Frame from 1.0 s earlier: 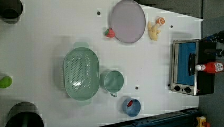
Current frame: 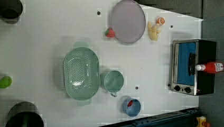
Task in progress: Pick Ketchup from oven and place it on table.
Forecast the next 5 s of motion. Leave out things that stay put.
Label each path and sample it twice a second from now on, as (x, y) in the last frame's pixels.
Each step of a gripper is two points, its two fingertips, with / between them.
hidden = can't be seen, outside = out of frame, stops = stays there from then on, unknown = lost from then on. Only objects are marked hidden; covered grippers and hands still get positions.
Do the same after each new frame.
red ketchup bottle: (211, 68) (211, 68) (211, 68) (211, 68) (211, 68) (214, 66) (217, 64) (222, 56) (215, 50) (171, 61) (147, 68)
black robot gripper: outside outside outside (216, 61)/(216, 75) (212, 61)/(213, 75) (214, 60)/(215, 73) (217, 58)/(217, 71) outside outside (168, 55)/(178, 65) (146, 62)/(153, 71)

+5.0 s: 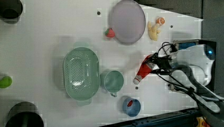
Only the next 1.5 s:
black robot gripper: (145, 63)/(151, 72) (155, 57)/(161, 69) (165, 52)/(172, 66) (170, 49)/(178, 64)

